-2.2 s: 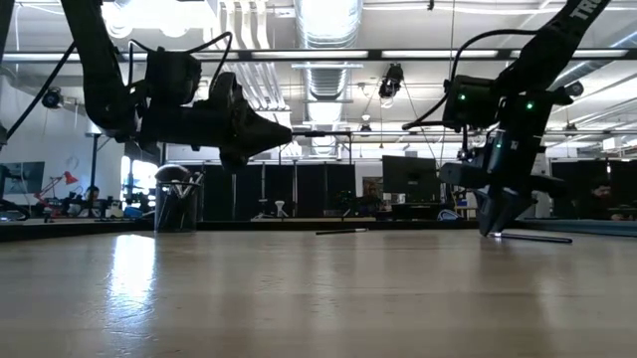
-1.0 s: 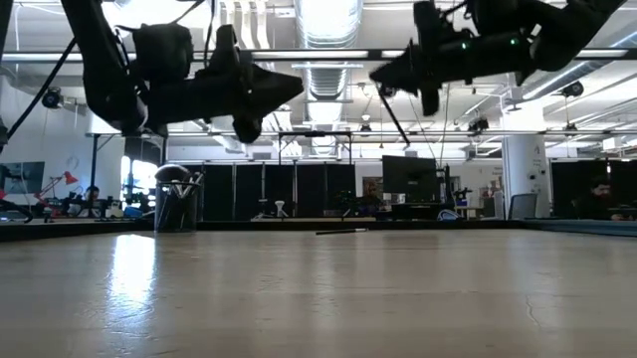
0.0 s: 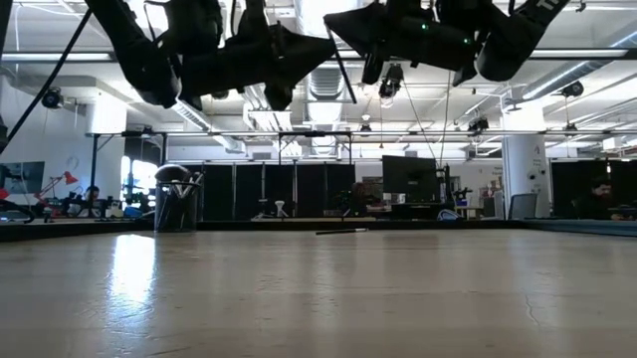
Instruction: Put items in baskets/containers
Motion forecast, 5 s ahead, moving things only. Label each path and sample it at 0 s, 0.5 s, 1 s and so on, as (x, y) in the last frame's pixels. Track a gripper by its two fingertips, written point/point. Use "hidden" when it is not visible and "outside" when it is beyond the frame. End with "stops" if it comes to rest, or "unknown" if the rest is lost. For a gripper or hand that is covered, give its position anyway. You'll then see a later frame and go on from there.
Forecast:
black-handled brush: (340, 62) (339, 62) (284, 86) (228, 111) (183, 141) (180, 187) (178, 199) stops
black brush with silver ferrule: (342, 232) (342, 232) (342, 232) (342, 232) (342, 232) (342, 232) (342, 232) (342, 232) (342, 232) (340, 231) (331, 216)
robot's left gripper: (333, 52)/(332, 47) (331, 44)/(331, 39) (335, 44)/(335, 43) (254, 92)/(254, 92) (187, 122)/(187, 122) (186, 162)/(188, 162) (193, 150)/(200, 149) (235, 136)/(240, 133) (227, 160)/(231, 157) (226, 161)/(230, 158) (234, 153)/(239, 146)
robot's right gripper: (325, 19)/(325, 19) (324, 20)/(324, 20) (324, 23)/(324, 23) (338, 44)/(338, 47) (337, 54)/(337, 54) (338, 65)/(338, 65) (368, 142)/(369, 143) (365, 199)/(367, 200) (365, 225)/(363, 223) (368, 233)/(367, 232) (366, 219)/(366, 219)

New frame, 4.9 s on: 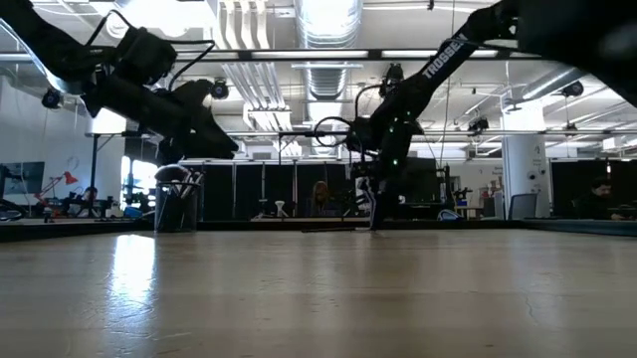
black brush with silver ferrule: (336, 230) (309, 160) (293, 136) (282, 128) (279, 147) (246, 160) (204, 162) (183, 176) (179, 190) (180, 199) (180, 200)
robot's left gripper: (232, 156)/(236, 150) (251, 139)/(254, 130) (283, 133)/(285, 122) (305, 129)/(307, 118) (305, 135)/(305, 134) (263, 151)/(263, 151) (202, 117)/(203, 117) (188, 151)/(188, 151) (184, 158)/(189, 157) (209, 108)/(210, 107) (213, 105)/(213, 105)
robot's right gripper: (371, 229)/(371, 229) (345, 163)/(345, 163) (325, 133)/(325, 133) (318, 125)/(318, 125) (313, 119)/(313, 118) (341, 103)/(340, 102) (362, 109)/(362, 109) (361, 109)/(361, 109) (361, 111)/(361, 111) (360, 114)/(360, 114) (417, 76)/(417, 76)

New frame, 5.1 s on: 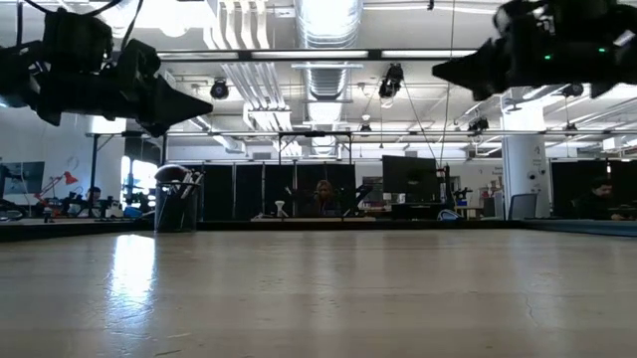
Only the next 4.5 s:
robot's left gripper: (212, 107)/(212, 107) (198, 115)/(198, 115) (185, 121)/(185, 121) (172, 116)/(172, 116) stops
robot's right gripper: (428, 72)/(428, 72) (473, 88)/(473, 88) (485, 95)/(485, 95) (485, 107)/(485, 107) (483, 113)/(483, 114) (482, 120)/(482, 120) stops

